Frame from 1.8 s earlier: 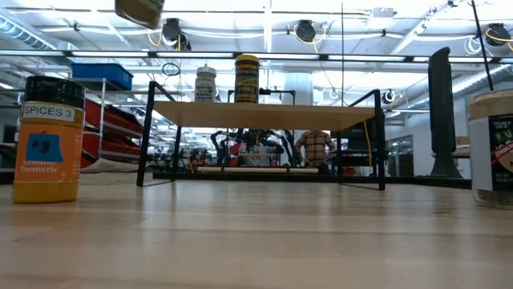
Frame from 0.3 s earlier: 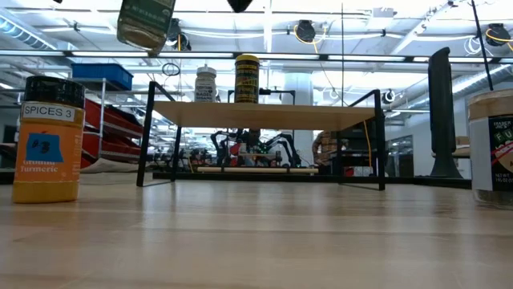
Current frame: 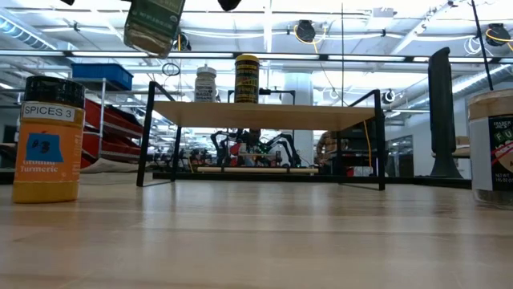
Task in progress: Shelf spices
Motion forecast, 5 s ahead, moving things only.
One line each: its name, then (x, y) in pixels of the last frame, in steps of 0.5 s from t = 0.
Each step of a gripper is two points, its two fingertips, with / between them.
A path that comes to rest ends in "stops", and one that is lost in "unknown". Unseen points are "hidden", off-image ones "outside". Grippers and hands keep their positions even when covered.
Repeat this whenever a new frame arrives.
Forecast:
green oregano jar: (156, 11) (155, 10) (162, 14) (161, 13) (163, 13) (166, 17) (152, 52) (126, 108) (125, 131) (122, 142) (122, 146)
robot's right gripper: outside outside outside outside outside outside outside (125, 49)/(130, 68) (120, 81)/(127, 97) (119, 90)/(126, 106) (117, 94)/(126, 111)

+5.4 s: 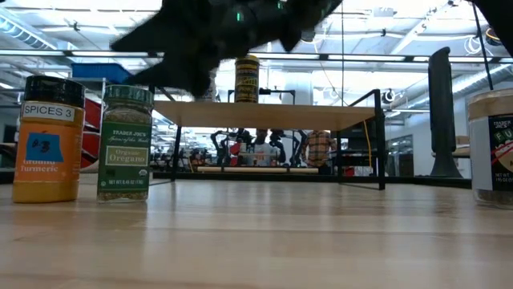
yellow-lidded onion seasoning jar: (247, 80) (247, 80) (247, 80) (247, 80) (247, 80) (247, 80) (247, 80) (247, 79) (247, 76) (246, 51) (247, 27)
robot's left gripper: outside outside outside (232, 10)/outside (244, 33)/(246, 19) (249, 51)/(248, 36) (251, 68)/(252, 57) (251, 69)/(252, 61) (251, 64)/(251, 56) (250, 30)/(248, 18) (249, 10)/outside
robot's right gripper: (117, 51)/(127, 81) outside outside/(296, 6) (326, 16)/(317, 32) (335, 5)/(331, 18) (336, 2)/(330, 15) (337, 2)/(330, 15) (335, 1)/(328, 14) (328, 6)/(323, 19) (296, 26)/(296, 38) (287, 18)/(283, 40)

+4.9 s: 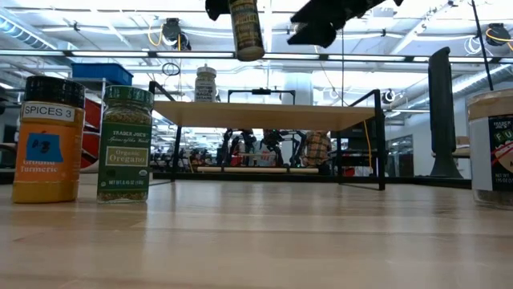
yellow-lidded onion seasoning jar: (246, 27) (249, 25) (252, 23) (255, 21) (257, 20) (257, 20) (258, 21) (285, 23) (328, 27) (371, 31) (392, 42)
robot's left gripper: (249, 10)/outside (252, 5)/outside (252, 5)/outside (256, 2)/outside outside (257, 0)/outside outside outside outside outside outside
robot's right gripper: (292, 22)/(288, 42) (266, 30)/(264, 52) (263, 18)/(258, 44) (249, 6)/(246, 33) (248, 9)/(246, 30) (247, 11)/(245, 25) (248, 11)/(246, 26) (273, 0)/(269, 19) outside outside/(372, 23) (384, 58)/(372, 77)

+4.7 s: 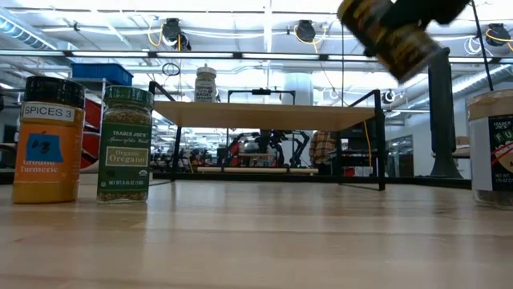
yellow-lidded onion seasoning jar: (389, 32) (394, 49) (399, 66) (402, 75) (400, 73) (399, 72) (399, 71) (399, 71) (399, 70) (397, 64) (396, 67)
robot's left gripper: outside outside (327, 29)/(337, 1) (346, 20)/outside (359, 35)/(372, 4) (369, 44)/(381, 14) (374, 48)/(385, 24) (376, 45)/(385, 25) (375, 46)/(385, 25) (374, 49)/(385, 26) (377, 44)/(384, 27)
robot's right gripper: (384, 27)/(369, 53) (385, 65)/(374, 82) (386, 65)/(377, 81) (389, 79)/(381, 90) (387, 74)/(380, 87) (387, 73)/(379, 86) (387, 73)/(379, 86) (387, 72)/(378, 84) (386, 70)/(378, 83) (384, 66)/(376, 79) (385, 66)/(376, 80)

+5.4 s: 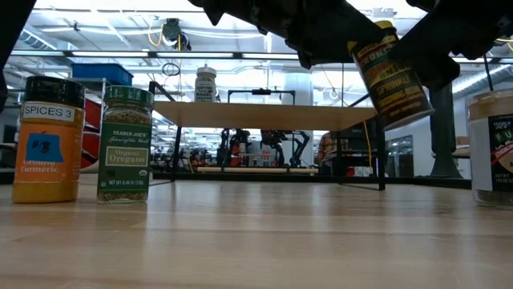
yellow-lidded onion seasoning jar: (390, 76) (373, 92) (355, 108) (329, 108) (324, 110) (324, 88) (329, 71) (332, 67) (331, 67) (334, 70) (345, 79)
robot's left gripper: (372, 54)/(378, 36) (363, 69)/(365, 53) (348, 83)/(349, 71) (331, 82)/(329, 72) (327, 83)/(326, 74) (323, 77)/(321, 67) (328, 47)/(326, 31) (330, 45)/(327, 29) stops
robot's right gripper: (391, 59)/(379, 86) (398, 51)/(384, 84) (382, 11)/(371, 53) (358, 56)/(350, 80) (348, 54)/(343, 73) (352, 32)/(350, 51) (339, 50)/(341, 68) (334, 54)/(335, 68) (335, 55)/(335, 67) (336, 56)/(337, 68) (347, 67)/(347, 78)

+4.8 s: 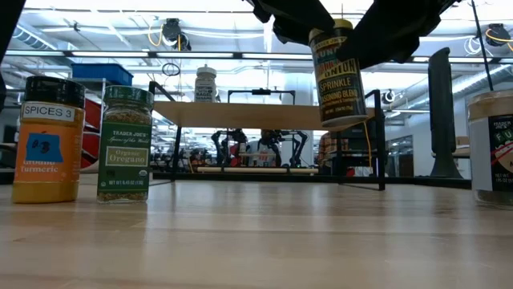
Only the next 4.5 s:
yellow-lidded onion seasoning jar: (337, 74) (358, 86) (392, 93) (406, 98) (398, 105) (400, 127) (405, 138) (407, 140) (410, 141) (419, 149)
robot's left gripper: (332, 43)/(329, 25) (331, 44)/(327, 25) (304, 8)/outside outside (290, 3)/outside outside stops
robot's right gripper: (341, 60)/(341, 72) (361, 71)/(360, 82) (406, 78)/(400, 89) (412, 85)/(409, 93) (399, 93)/(398, 101) (404, 116)/(403, 119) (407, 127)/(405, 127) (411, 130)/(408, 129) (412, 130)/(408, 130) (415, 133)/(410, 131)

